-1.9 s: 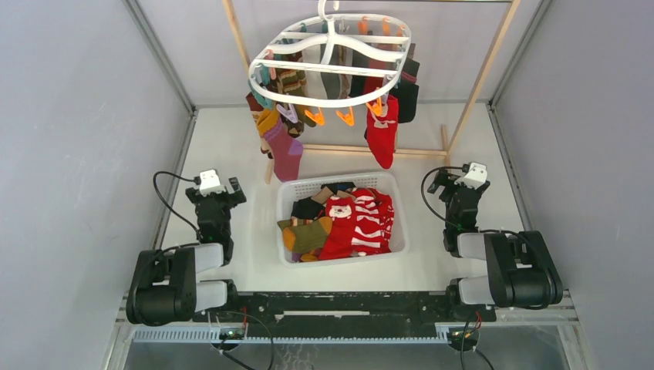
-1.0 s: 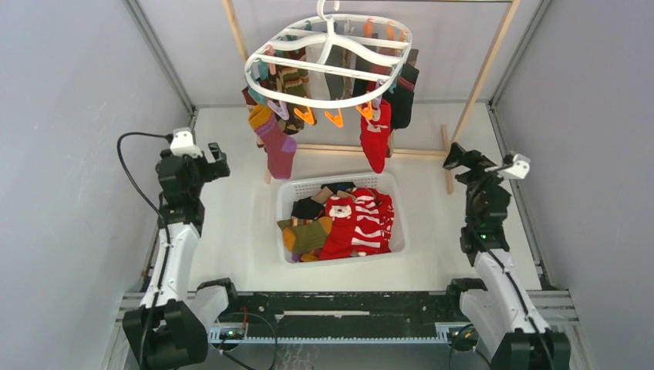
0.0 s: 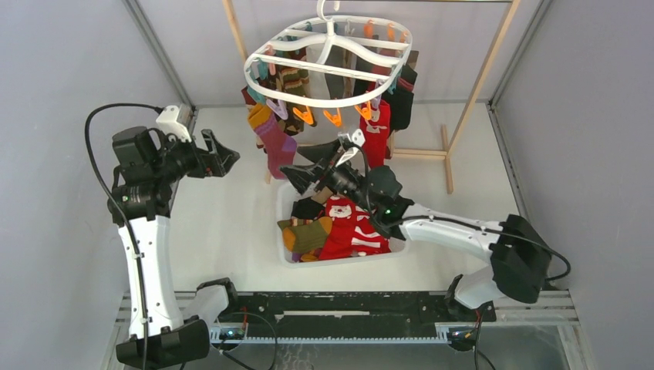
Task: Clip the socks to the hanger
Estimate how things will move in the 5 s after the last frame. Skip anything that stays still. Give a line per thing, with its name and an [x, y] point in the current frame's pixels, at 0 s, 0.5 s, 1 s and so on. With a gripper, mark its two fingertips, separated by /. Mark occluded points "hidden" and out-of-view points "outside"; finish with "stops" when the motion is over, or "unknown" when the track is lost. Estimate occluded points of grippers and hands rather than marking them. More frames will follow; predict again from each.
robot's left gripper: [211, 153]/[238, 154] [215, 155]/[241, 157] [216, 155]/[242, 157] [216, 156]/[242, 158] [218, 147]/[243, 151] [246, 114]/[266, 121] [258, 109]/[274, 113] [266, 109]/[279, 109] [270, 106]/[279, 106] [270, 112]/[280, 111] [272, 108]/[273, 108]
robot's right gripper: [280, 166]/[297, 149] [278, 132]/[292, 119] [279, 123]/[286, 114] [282, 118]/[284, 115] [276, 122]/[279, 119] [274, 119]/[277, 117] [268, 118]/[271, 115] [267, 119]/[270, 117] [268, 119]/[271, 116] [264, 121]/[267, 117] [260, 129]/[270, 118]

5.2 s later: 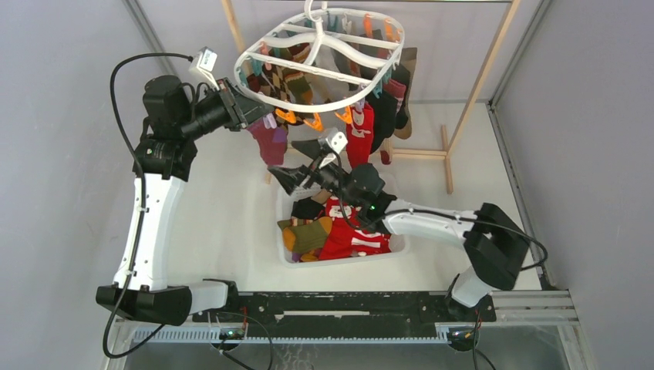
olive striped sock with orange toe: [306, 235] [306, 235] [306, 235] [306, 235] [306, 237] [306, 237] [305, 239] [298, 234] [299, 227] [322, 224] [337, 222]
robot's right gripper: [269, 166]/[290, 144] [312, 200]/[338, 187] [290, 233]/[306, 217] [282, 253]/[293, 240] [284, 238]/[284, 238] [286, 219]/[300, 207] [276, 248]/[292, 235] [282, 236]/[282, 236] [286, 207]/[286, 207] [343, 219]/[343, 219] [354, 212]/[370, 210]

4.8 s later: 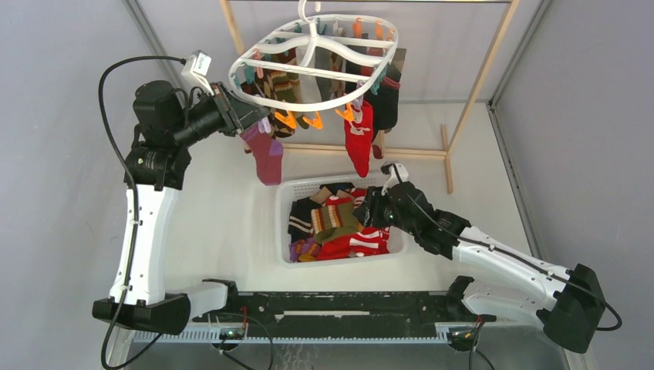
robot's right gripper: [354, 212]/[366, 210] [348, 214]/[363, 216] [344, 221]/[355, 228] [344, 222]/[354, 231] [339, 214]/[346, 224] [338, 205]/[343, 215] [337, 210]/[343, 221] [326, 213]/[335, 224] [332, 211]/[340, 220] [332, 207]/[340, 217] [329, 213]/[338, 223]

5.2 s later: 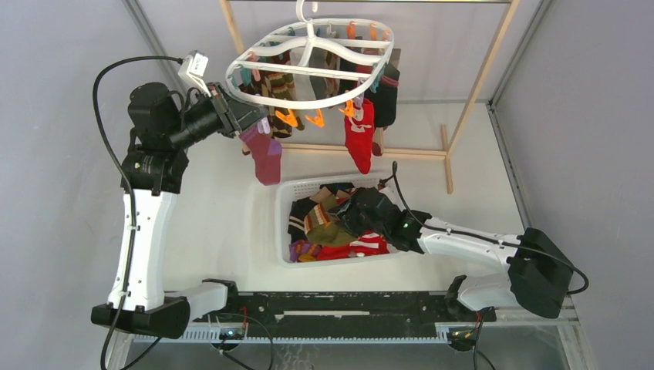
olive striped sock with orange toe: [330, 222] [331, 220] [332, 219] [331, 212] [319, 195] [309, 191] [302, 190] [294, 185] [282, 177] [279, 170] [275, 168]
robot's right gripper: [328, 212]/[336, 222] [329, 204]/[333, 209] [333, 205]/[333, 205] [319, 181]/[319, 181] [291, 160]/[291, 160] [276, 158]/[276, 158] [273, 153]/[273, 153] [270, 152]/[270, 152] [271, 148]/[271, 148] [272, 144]/[272, 144] [276, 136]/[276, 136]

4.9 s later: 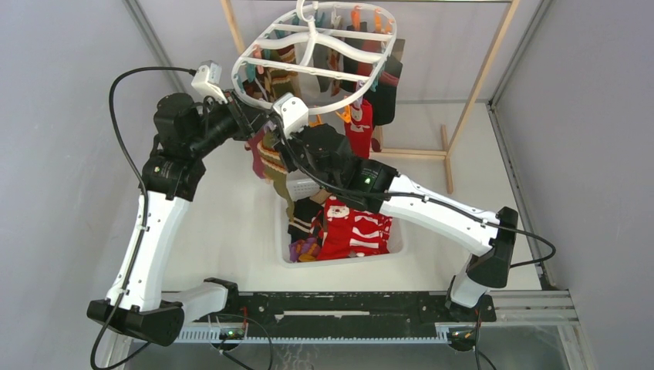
robot's left gripper: [270, 112]/[271, 112] [269, 111]/[271, 111] [258, 116]/[281, 115] [250, 122]/[273, 121] [256, 123]/[272, 124] [257, 126]/[274, 127] [259, 128]/[275, 130] [258, 133]/[274, 134] [255, 132]/[272, 134] [256, 125]/[273, 127] [271, 114]/[287, 117]
robot's right gripper: [275, 137]/[275, 137] [277, 135]/[277, 135] [278, 133]/[278, 133] [293, 149]/[310, 140] [301, 139]/[317, 131] [300, 128]/[313, 123] [297, 123]/[308, 117] [286, 124]/[295, 120] [284, 126]/[289, 124] [279, 124]/[282, 123] [276, 126]/[279, 125]

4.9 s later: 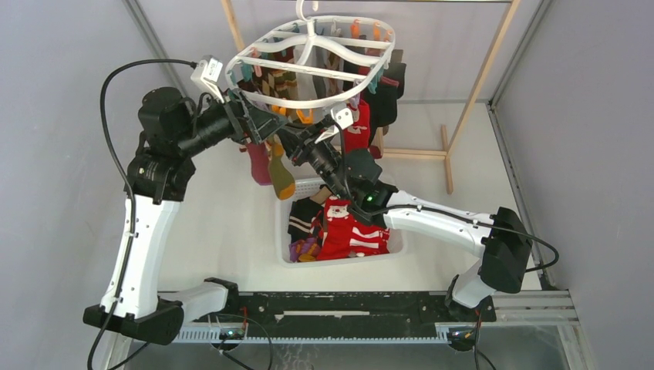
red sock with white bear face: [338, 227] [338, 227] [338, 227] [338, 227] [338, 227] [338, 227] [336, 225] [333, 219] [328, 213] [325, 216] [330, 222]
robot's left gripper: [269, 115]/[286, 118] [278, 110]/[290, 112] stops
robot's right gripper: [276, 125]/[279, 124] [274, 127]/[277, 126] [274, 126]/[277, 124] [285, 141]/[304, 131] [324, 192]/[345, 186] [342, 219]/[360, 216] [338, 207]/[344, 206] [334, 201]/[334, 201] [330, 204]/[330, 204] [323, 203]/[323, 203] [335, 211]/[340, 211]

